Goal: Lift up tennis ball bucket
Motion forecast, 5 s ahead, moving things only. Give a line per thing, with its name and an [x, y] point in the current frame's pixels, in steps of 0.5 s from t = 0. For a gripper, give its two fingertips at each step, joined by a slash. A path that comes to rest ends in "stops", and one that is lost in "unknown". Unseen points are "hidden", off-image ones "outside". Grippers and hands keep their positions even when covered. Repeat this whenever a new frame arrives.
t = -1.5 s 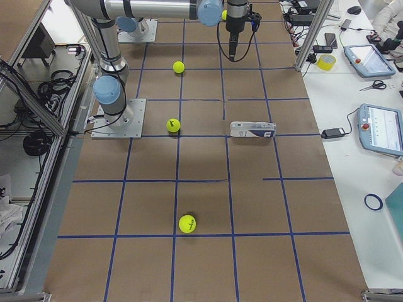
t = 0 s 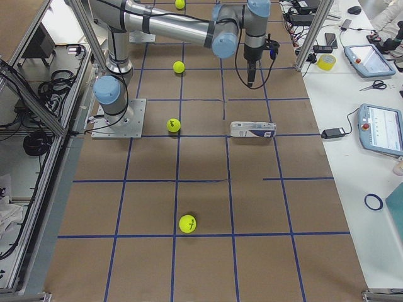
clear tennis ball can with white label: [253, 130] [253, 130] [253, 130] [253, 130] [253, 130] [253, 128] [252, 123] [249, 108] [244, 92] [239, 77] [234, 62]
robot's right gripper: [250, 74]/[249, 86] [268, 103]/[268, 116] [272, 119]/[273, 132] [269, 124]/[271, 137] [268, 125]/[271, 138] [267, 126]/[269, 137] [268, 121]/[271, 132] [264, 103]/[269, 114] [258, 77]/[266, 86] [249, 60]/[259, 65] [235, 51]/[246, 53]

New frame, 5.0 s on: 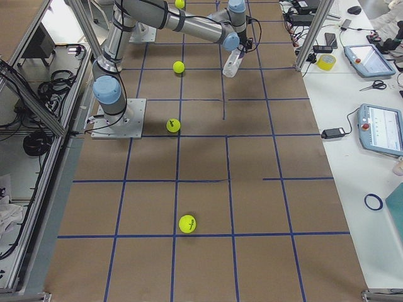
clear tennis ball can with white label: [234, 62] [230, 59] [227, 57] [223, 54] stops
robot's left gripper: outside outside outside outside outside outside outside outside outside [223, 8]/[223, 14] [231, 24]/[231, 27]
robot's right gripper: [235, 51]/[246, 53] [228, 50]/[239, 50] [222, 47]/[232, 46] [218, 43]/[228, 42] [216, 40]/[227, 39] [216, 39]/[230, 38] [222, 37]/[236, 36] [234, 37]/[249, 38] [242, 36]/[258, 39] [240, 34]/[255, 41] [236, 32]/[249, 42]

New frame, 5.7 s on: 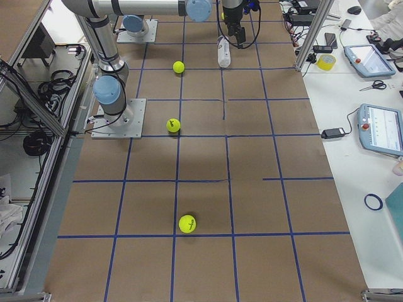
clear tennis ball can with white label: [224, 52] [224, 52] [224, 52] [224, 52] [224, 52] [224, 52] [224, 51] [227, 47] [233, 41] [238, 36] [238, 33]
robot's left gripper: [230, 36]/[232, 36] [225, 38]/[228, 38] [224, 39]/[228, 37] [222, 39]/[226, 36] [224, 41]/[228, 36] [224, 43]/[228, 39] [226, 42]/[227, 41] [229, 35]/[229, 35] [233, 24]/[233, 24] [241, 24]/[241, 24] [239, 26]/[239, 26]
robot's right gripper: [232, 37]/[240, 48] [231, 38]/[236, 50] [230, 38]/[235, 50] [231, 38]/[236, 50] [230, 38]/[235, 51] [230, 38]/[235, 51] [230, 39]/[235, 51] stops

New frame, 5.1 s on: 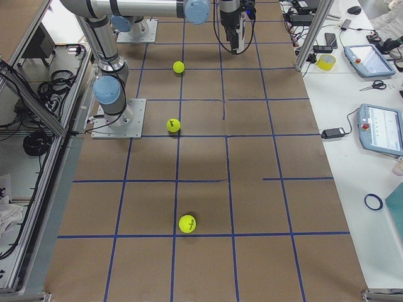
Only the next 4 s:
robot's left gripper: [239, 28]/[239, 28] [238, 31]/[238, 32] [237, 20]/[236, 27] outside/[226, 9] outside outside stops

